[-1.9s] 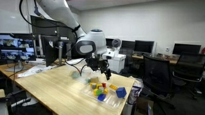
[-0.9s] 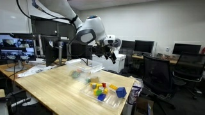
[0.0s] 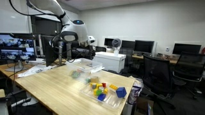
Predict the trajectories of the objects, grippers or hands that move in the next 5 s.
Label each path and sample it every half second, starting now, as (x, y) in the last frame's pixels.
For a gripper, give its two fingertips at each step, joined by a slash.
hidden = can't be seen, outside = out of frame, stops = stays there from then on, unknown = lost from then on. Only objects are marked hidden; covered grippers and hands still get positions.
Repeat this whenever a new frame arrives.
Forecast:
yellow toy block: hidden hidden hidden hidden hidden hidden (88, 70) (89, 70) (92, 57) (106, 52) (108, 76)
gripper: (93, 58)/(85, 56) (88, 59)/(79, 58) (90, 61)/(83, 61) (90, 64)/(83, 64) (92, 70)/(85, 69) (91, 69)/(84, 69) (93, 72)/(86, 71) (90, 71)/(86, 71) (95, 57)/(91, 57) (109, 51)/(105, 50) (120, 73)/(115, 71)

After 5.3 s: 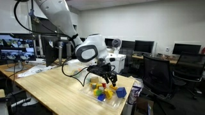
teal block: (89, 80) (89, 80) (89, 80) (89, 80) (89, 80) (89, 80) (89, 80) (89, 80) (90, 78) (92, 78) (93, 77)
gripper: (114, 85)/(109, 83) (116, 77)/(108, 75) (99, 52)/(91, 52) (86, 56)/(78, 56) (85, 61)/(77, 62) (86, 60)/(77, 61) (89, 60)/(81, 61) (89, 69)/(81, 69) (90, 69)/(83, 69) (91, 69)/(88, 69) (92, 70)/(92, 70)

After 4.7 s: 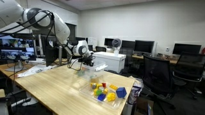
gripper: (92, 70)/(89, 70) (92, 70)/(92, 70) (90, 68)/(85, 69) (92, 65)/(85, 66) (91, 66)/(85, 66) (93, 67)/(87, 67) (97, 66)/(90, 66) (94, 66)/(88, 66) (94, 69)/(89, 68) (94, 70)/(92, 69) (95, 65)/(93, 64)

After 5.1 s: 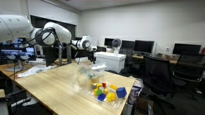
white block: hidden hidden hidden (85, 70) (83, 65) (91, 57) (102, 71) (110, 91) (112, 91) stops
clear plastic bin: (92, 70) (91, 69) (91, 69) (91, 69) (85, 69) (83, 69) stops
teal block: (91, 76) (93, 75) (93, 75) (93, 75) (88, 77) (86, 78) stops
green block: (83, 71) (83, 70) (83, 70) (82, 70) (77, 72) (76, 72) stops
gripper: (95, 64)/(93, 63) (92, 63)/(90, 63) (92, 66)/(90, 65) (91, 70)/(88, 69) (80, 74)/(78, 73) (90, 53)/(88, 51) (105, 60)/(104, 58) (104, 86)/(105, 80) (105, 53)/(103, 49) (82, 64)/(79, 61) (87, 65)/(82, 64)

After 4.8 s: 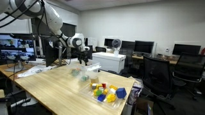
gripper: (86, 65)/(81, 64) (87, 66)/(82, 64) (86, 70)/(80, 68) (88, 68)/(83, 66) (88, 68)/(83, 66) (87, 69)/(82, 67) (87, 69)/(83, 68) (85, 68)/(85, 68) (86, 69)/(83, 68) (87, 67)/(81, 65) (85, 67)/(80, 64)

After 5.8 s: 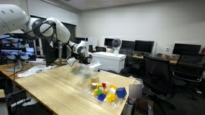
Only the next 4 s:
gripper: (88, 69)/(82, 67) (88, 67)/(83, 65) (87, 66)/(82, 64) (87, 68)/(82, 66) (88, 68)/(82, 66) (91, 69)/(86, 67) (92, 69)/(87, 67) (90, 67)/(84, 65) (90, 69)/(84, 67)

